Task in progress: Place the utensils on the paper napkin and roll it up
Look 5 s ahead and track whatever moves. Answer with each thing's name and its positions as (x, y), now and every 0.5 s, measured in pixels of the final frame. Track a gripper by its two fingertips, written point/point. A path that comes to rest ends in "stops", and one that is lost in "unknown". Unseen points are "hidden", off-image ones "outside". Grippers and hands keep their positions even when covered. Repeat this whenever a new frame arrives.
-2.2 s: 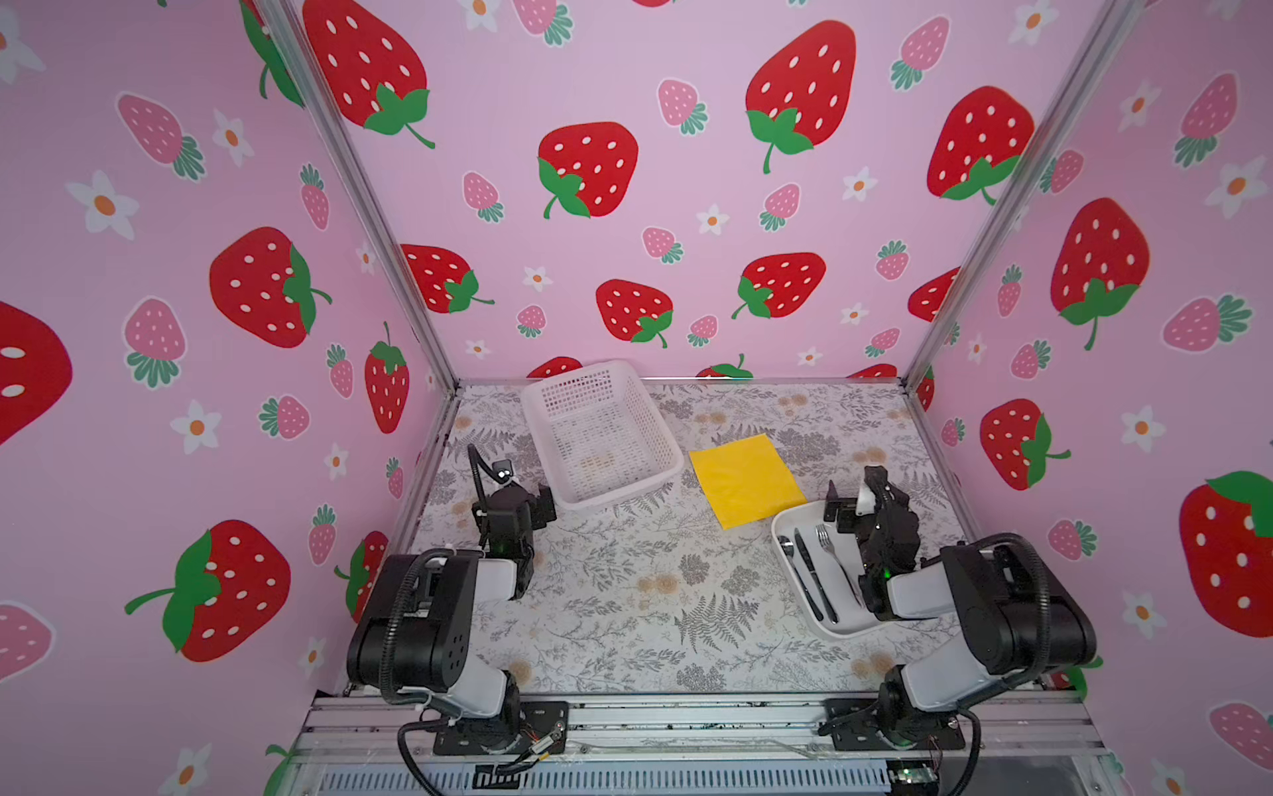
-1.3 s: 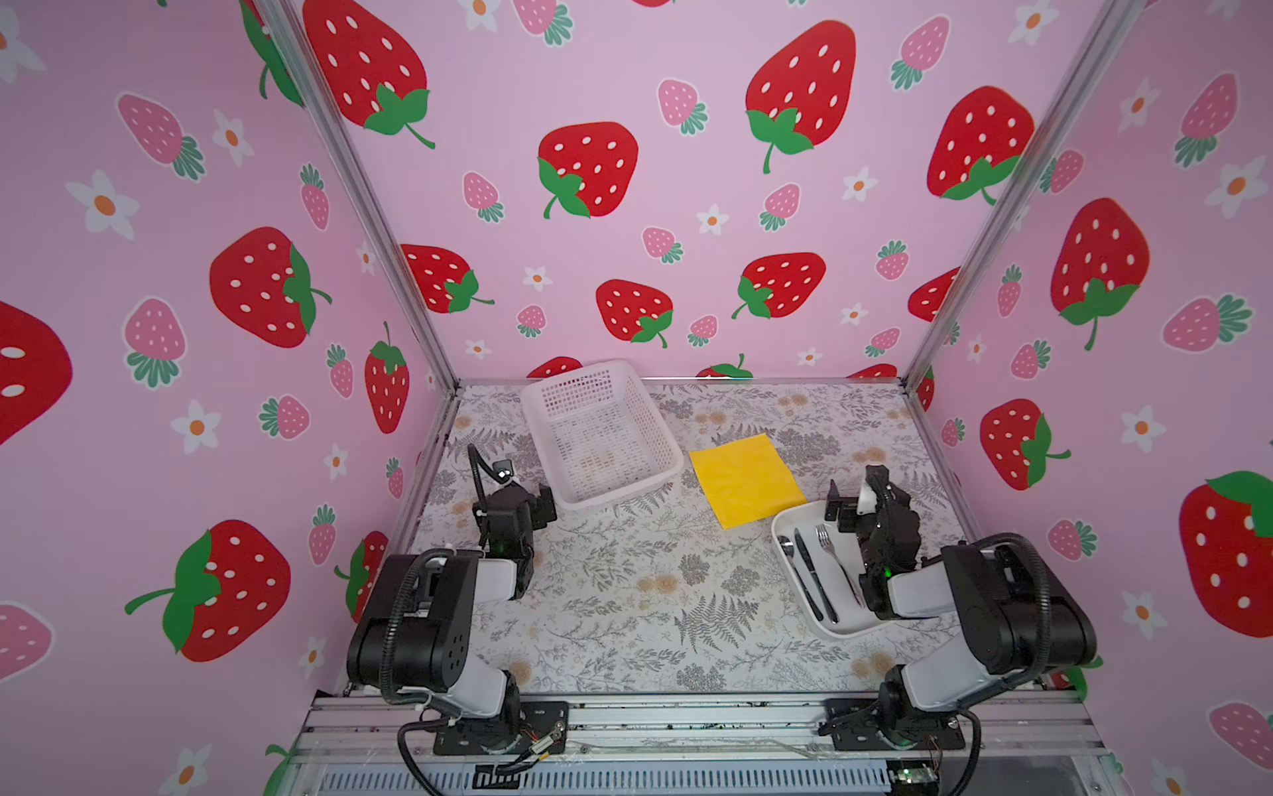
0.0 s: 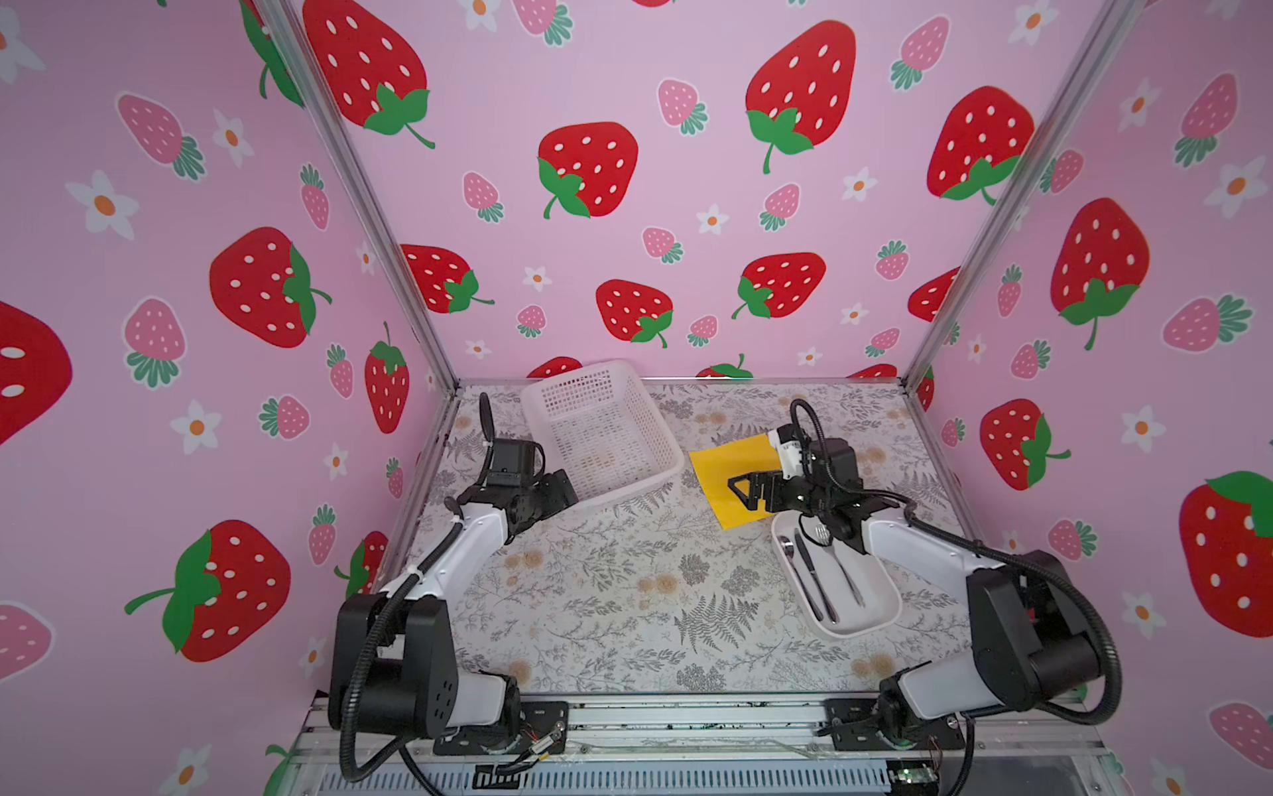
yellow paper napkin: (746, 480) (738, 485) (731, 490) (697, 540) (679, 584) (683, 591) (685, 589) (686, 586) (686, 580) stops
left gripper: (577, 501)/(565, 472) (558, 493)/(542, 463) (539, 485)/(518, 453) (538, 491)/(530, 463) (570, 540)/(579, 521) (617, 589)/(630, 576) (636, 600)/(643, 588) (634, 594)/(636, 582) (629, 590)/(631, 577) (622, 588)/(624, 569) (615, 591)/(619, 566)
right gripper: (748, 507)/(728, 482) (723, 511)/(708, 486) (698, 514)/(688, 490) (676, 577)/(661, 556) (687, 597)/(668, 577) (705, 589)/(690, 570) (712, 592)/(700, 574) (716, 589)/(707, 572) (718, 581)/(708, 563) (716, 573)/(705, 555) (763, 557)/(751, 534)

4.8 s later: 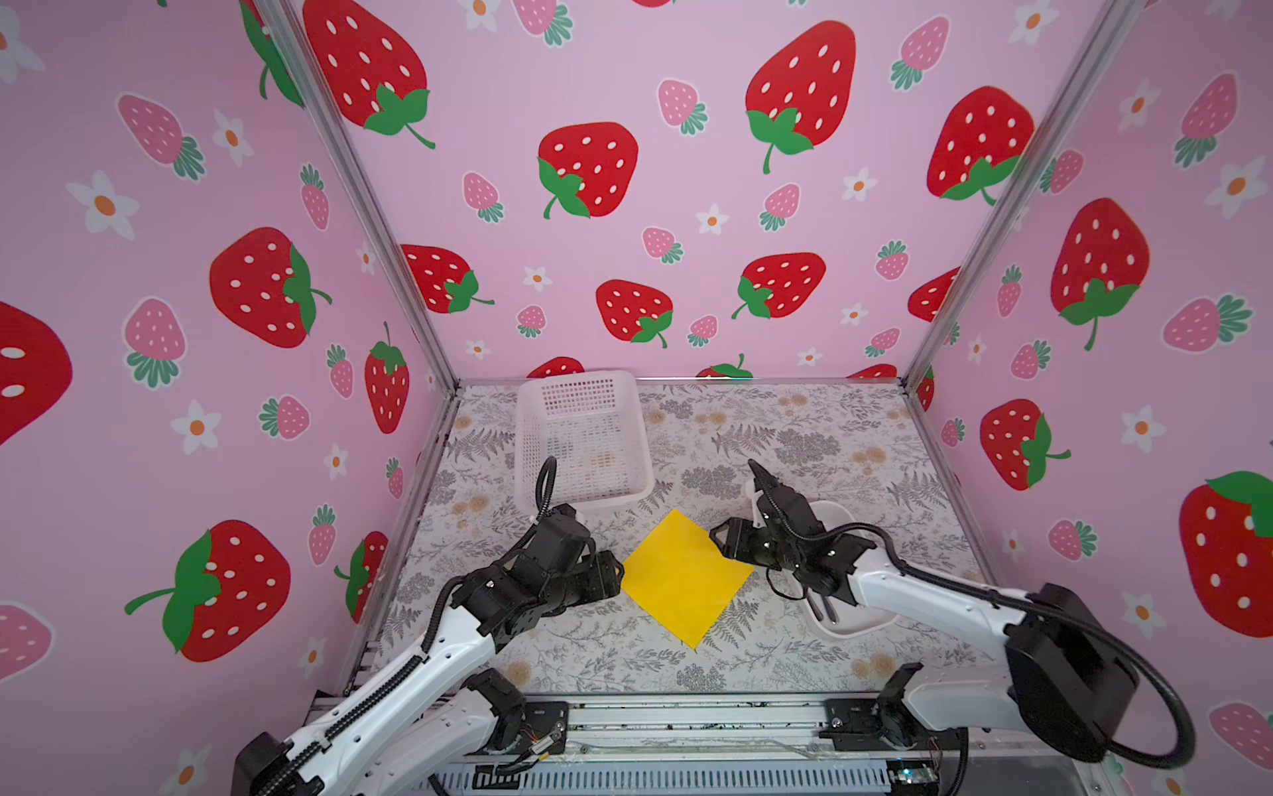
white utensil tray: (835, 567) (835, 567) (835, 567) (815, 537) stops
metal fork: hidden (839, 563) (839, 563) (825, 543) (825, 543) (825, 543) (825, 543) (824, 543) (822, 543) (792, 543) (719, 562)
metal spoon: (800, 575) (800, 575) (800, 575) (786, 549) stops
metal knife: (815, 575) (815, 575) (815, 575) (800, 551) stops
left gripper: (619, 591)/(623, 569) (609, 591)/(613, 561) (609, 599)/(615, 567) (615, 595)/(621, 563) (635, 595)/(643, 567) (670, 595)/(678, 567) (678, 593)/(686, 566) (678, 591)/(684, 563) (673, 588)/(680, 559) (658, 588)/(665, 559) (626, 592)/(630, 563)
right gripper: (724, 555)/(710, 533) (821, 559)/(814, 535) (780, 551)/(762, 533) (766, 497)/(754, 482) (807, 523)/(803, 496) (812, 540)/(807, 513) (811, 545)/(805, 519) (810, 543)/(802, 517) (810, 542)/(804, 520) (784, 542)/(780, 522) (714, 560)/(712, 539)

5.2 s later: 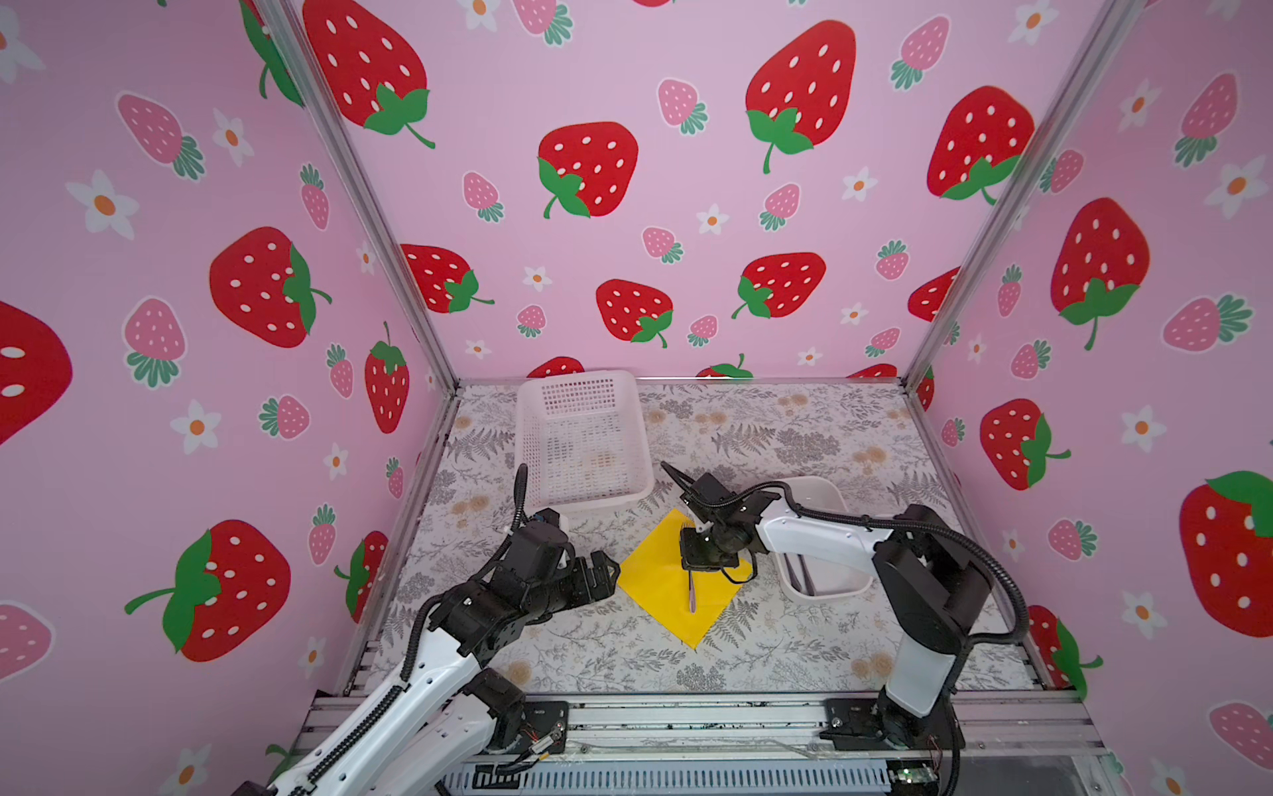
metal fork: (690, 569) (664, 553) stops
left gripper: (613, 593)/(617, 565) (609, 599)/(615, 571) (607, 603)/(613, 573) (607, 603)/(613, 573) (608, 603)/(614, 573) (624, 601)/(632, 573) (650, 593)/(658, 566) (674, 581)/(681, 553) (699, 569)/(704, 540) stops
right gripper: (686, 567)/(684, 545) (662, 551)/(660, 531) (662, 559)/(660, 537) (662, 561)/(660, 537) (664, 562)/(661, 534) (726, 539)/(719, 512) (778, 523)/(769, 499) (780, 534)/(772, 509) (781, 545)/(775, 519) stops

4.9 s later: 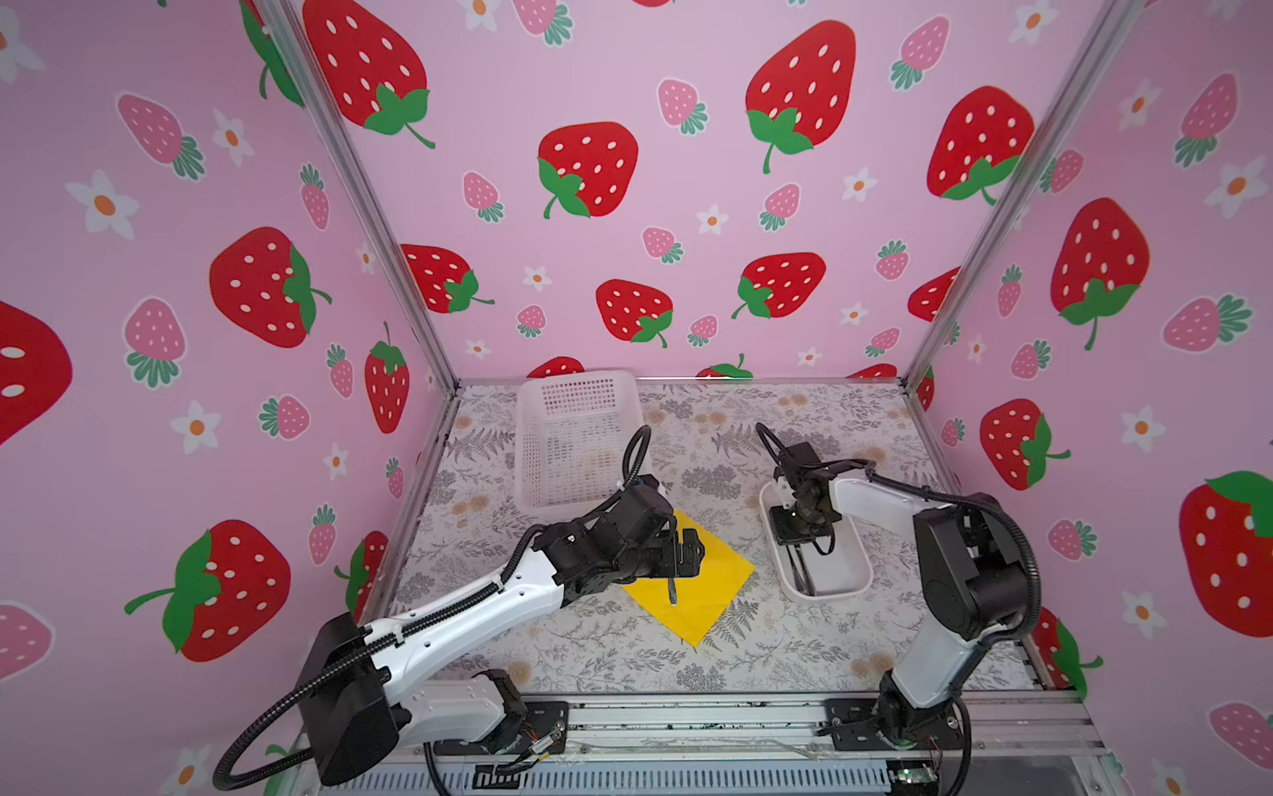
metal spoon: (788, 549) (788, 549) (788, 544) (790, 527) (712, 554) (689, 566) stops
left gripper: (698, 575)/(702, 543) (694, 583)/(700, 551) (698, 582)/(703, 552) (696, 579)/(700, 549) (659, 579)/(661, 550) (645, 582)/(649, 554) (646, 585)/(650, 557) (647, 586)/(651, 558) (650, 587)/(655, 559) (691, 583)/(697, 554) (750, 577)/(754, 547)
right gripper: (780, 543)/(774, 521) (780, 543)/(776, 523) (782, 537)/(777, 517) (788, 517)/(782, 497) (708, 544)/(703, 524) (685, 554)/(681, 534) (680, 549)/(675, 529) (679, 549)/(672, 527) (693, 540)/(682, 518) (746, 538)/(738, 516) (804, 553)/(800, 525)

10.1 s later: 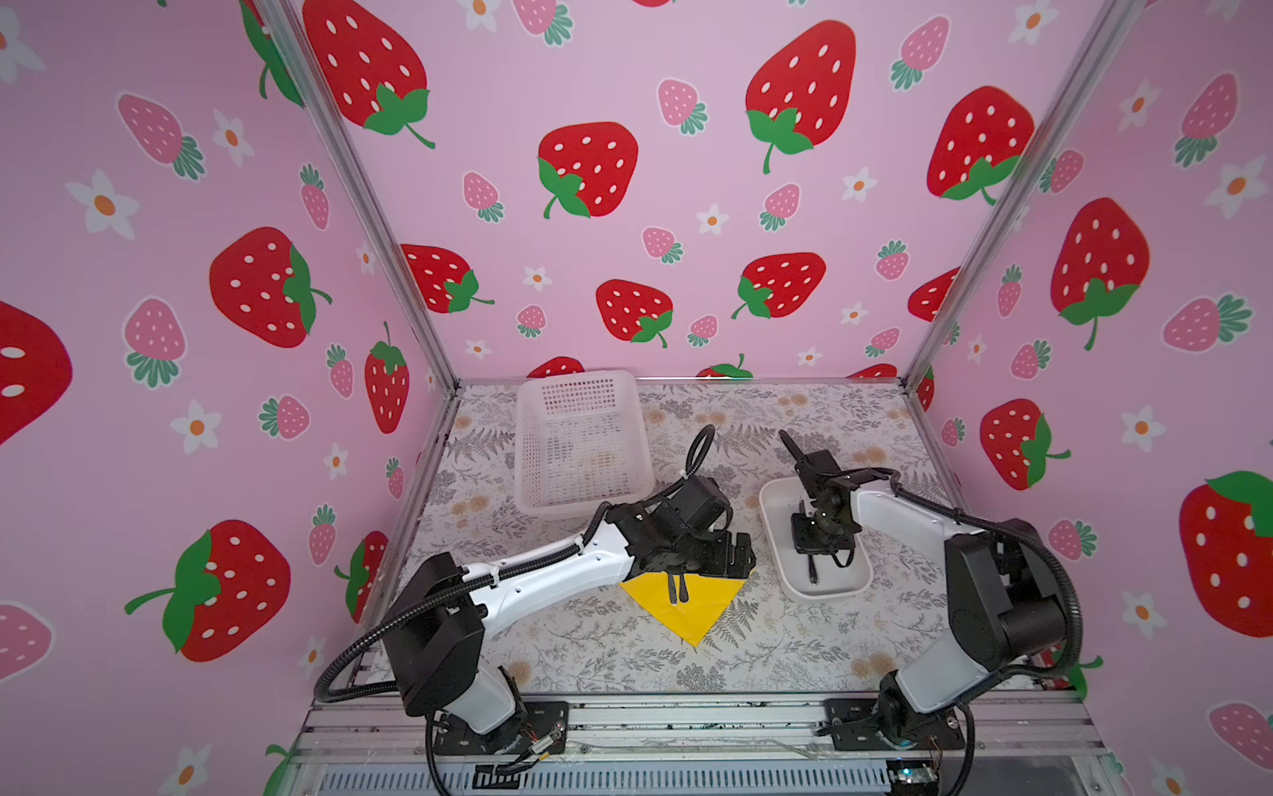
metal knife: (808, 539) (803, 519) (754, 530) (716, 546) (703, 555) stops
left gripper: (748, 577)/(754, 545) (745, 580)/(751, 549) (715, 581)/(718, 549) (691, 580)/(693, 549) (683, 579)/(685, 549) (681, 579)/(683, 549) (680, 579)/(682, 549) stops
right gripper: (800, 549)/(796, 527) (801, 531)/(797, 509) (755, 543)/(750, 521) (716, 556)/(710, 535) (703, 562)/(697, 542) (698, 563)/(693, 543) (694, 563)/(690, 541) (694, 563)/(690, 539) (706, 563)/(702, 537) (718, 563)/(713, 535) (728, 563)/(722, 533)

